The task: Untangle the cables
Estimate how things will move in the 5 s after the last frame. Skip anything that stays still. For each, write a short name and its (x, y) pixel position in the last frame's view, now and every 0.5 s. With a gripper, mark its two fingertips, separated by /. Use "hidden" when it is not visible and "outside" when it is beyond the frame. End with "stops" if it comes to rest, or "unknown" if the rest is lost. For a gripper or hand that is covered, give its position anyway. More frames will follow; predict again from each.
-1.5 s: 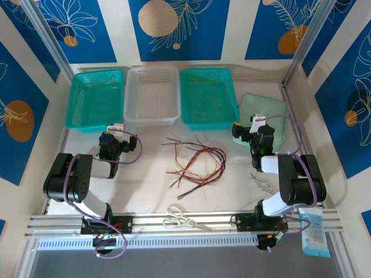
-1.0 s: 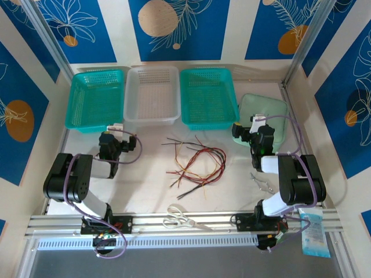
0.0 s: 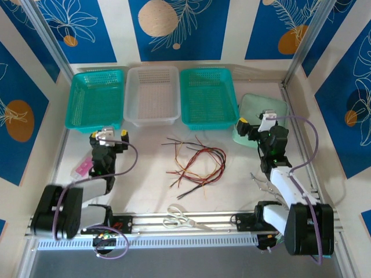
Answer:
yellow cable: (194, 166) (194, 166) (194, 166) (194, 166) (195, 167) (195, 167) (195, 164) (198, 157) (195, 147) stops
red cable: (199, 166) (199, 166) (199, 166) (199, 166) (199, 166) (200, 166) (200, 164) (201, 157) (198, 149) stops
robot's left gripper: (100, 132)/(122, 131) (109, 134)/(130, 132) (123, 158)/(141, 153) (128, 166)/(143, 160) (129, 166)/(143, 160) (128, 167)/(143, 161) (129, 166)/(143, 160) (137, 155)/(148, 149) (163, 127)/(170, 123) (169, 111)/(175, 111) (183, 122)/(187, 122)
robot's right gripper: (243, 119)/(263, 119) (217, 136)/(238, 132) (186, 162)/(197, 157) (175, 166)/(180, 162) (174, 166)/(180, 162) (176, 162)/(182, 157) (183, 162)/(184, 162) (183, 153)/(183, 153) (188, 150)/(188, 149) (190, 152)/(191, 151) (189, 148)/(189, 147)

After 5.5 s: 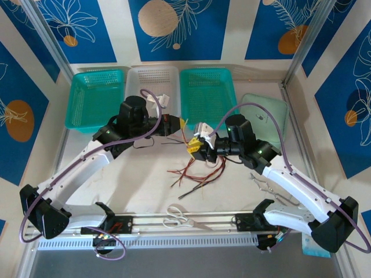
yellow cable: (194, 146) (180, 145) (181, 145) (184, 148) (185, 148) (186, 148) (187, 148) (191, 147) (197, 134) (194, 122) (203, 108)
red cable: (197, 148) (179, 146) (180, 145) (182, 147) (182, 148) (183, 148) (183, 148) (186, 148) (187, 136) (182, 125) (182, 129)
robot's left gripper: (183, 123)/(183, 123) (182, 122)/(182, 122) (185, 124)/(185, 124) (192, 129)/(192, 129) (193, 132)/(193, 132) (195, 133)/(195, 133) (195, 133)/(195, 133) (195, 132)/(195, 132) (186, 124)/(186, 124) (173, 118)/(173, 118) (168, 118)/(168, 119)
robot's right gripper: (188, 150)/(190, 144) (196, 130)/(202, 123) (198, 126)/(204, 121) (197, 121)/(201, 121) (199, 123)/(202, 124) (189, 125)/(190, 127) (186, 124)/(186, 127) (185, 122)/(185, 122) (215, 104)/(215, 104) (230, 99)/(230, 99) (237, 87)/(238, 87)

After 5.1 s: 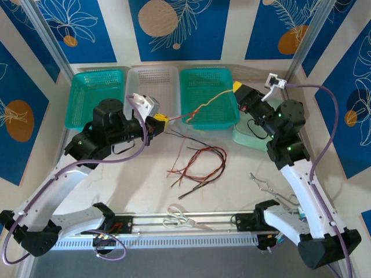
yellow cable: (206, 105) (205, 100) (193, 91) (207, 73) (207, 66) (197, 51) (223, 42) (237, 45) (259, 50) (234, 66) (209, 73)
red cable: (182, 131) (189, 123) (191, 116) (192, 105) (186, 101) (185, 87) (201, 74) (188, 91) (176, 105) (172, 83) (158, 82)
robot's left gripper: (167, 120)/(167, 120) (169, 131)/(169, 131) (180, 124)/(181, 124) (170, 113)/(170, 113) (170, 112)/(170, 113) (187, 99)/(188, 99) (178, 92)/(178, 92) (167, 90)/(167, 90) (148, 100)/(148, 101) (134, 62)/(134, 62) (112, 39)/(113, 39)
robot's right gripper: (237, 83)/(237, 83) (232, 69)/(232, 69) (211, 64)/(211, 64) (244, 37)/(244, 38) (239, 41)/(239, 41) (220, 17)/(220, 17) (259, 5)/(259, 5) (286, 10)/(286, 10) (310, 19)/(310, 19) (270, 32)/(270, 32) (240, 35)/(240, 36)

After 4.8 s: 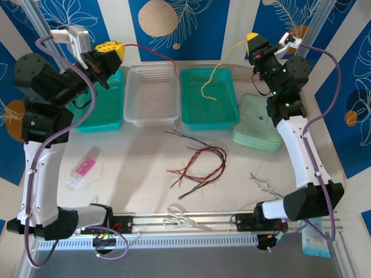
yellow cable: (218, 73) (197, 72) (156, 83) (156, 95) (155, 101) stops
red cable: (166, 75) (147, 93) (159, 85) (147, 109) (139, 107) (124, 75) (103, 61) (100, 73) (107, 90) (109, 99) (108, 103)
robot's left gripper: (121, 45)/(121, 45) (106, 36)/(106, 36) (113, 48)/(113, 48) (113, 70)/(113, 70) (107, 68)/(107, 68) (93, 28)/(93, 28) outside (63, 16)/(63, 16) (88, 54)/(88, 54) (95, 76)/(95, 76) (95, 109)/(95, 109)
robot's right gripper: (250, 35)/(250, 35) (212, 37)/(212, 37) (165, 50)/(165, 50) (154, 81)/(160, 87) (165, 67)/(174, 75) (188, 66)/(196, 73) (189, 69)/(198, 76) (189, 71)/(198, 78) (188, 74)/(197, 80) (193, 79)/(201, 86) (202, 85)/(210, 93)

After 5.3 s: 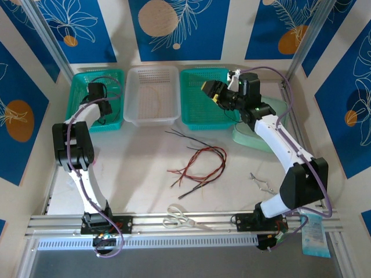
red cable: (199, 166) (199, 166) (199, 166) (199, 166) (199, 166) (198, 165) (200, 162) (203, 156) (203, 154) (199, 159) (199, 158)
red cable: (206, 166) (206, 166) (206, 166) (206, 166) (206, 166) (206, 165) (206, 163) (209, 159) (211, 157) (211, 160) (212, 160)
black cable: (202, 162) (202, 162) (202, 162) (202, 162) (202, 162) (202, 161) (203, 159) (205, 155) stops
robot's left gripper: (96, 111)/(104, 110) (90, 98)/(111, 95) (123, 115)/(146, 117) (142, 146)/(162, 150) (145, 147)/(165, 151) (146, 148)/(165, 151) (147, 148)/(166, 152) (149, 149)/(168, 153) (153, 144)/(172, 148) (183, 155)/(197, 163) (204, 161)/(208, 164)
robot's right gripper: (203, 87)/(211, 95) (209, 102)/(219, 109) (207, 155)/(219, 158) (215, 171)/(222, 175) (213, 170)/(218, 175) (211, 171)/(215, 174) (213, 171)/(213, 171) (215, 159)/(215, 159) (215, 146)/(215, 146) (213, 156)/(213, 156) (214, 154)/(214, 154)

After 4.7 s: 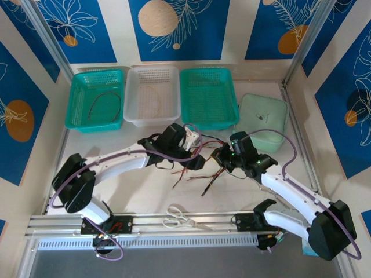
red cable: (199, 158) (198, 158) (197, 155) (196, 154) (193, 149) (189, 135) (167, 129) (141, 125) (156, 130) (167, 135) (169, 132)
robot's left gripper: (193, 157)/(204, 163) (208, 163)/(208, 163) (208, 156)/(208, 157) (207, 155)/(208, 155) (206, 153)/(206, 153) (181, 127)/(182, 128) (132, 117)/(132, 117) (122, 119)/(122, 119) (150, 119)/(150, 119) (173, 122)/(173, 122) (174, 118)/(174, 117)
robot's right gripper: (213, 155)/(213, 155) (214, 152)/(215, 153) (229, 149)/(235, 157) (227, 150)/(235, 157) (228, 154)/(229, 155) (230, 157)/(230, 157) (230, 158)/(230, 158) (227, 149)/(235, 154) (222, 136)/(229, 139) (196, 129)/(200, 130) (179, 130)/(181, 130)

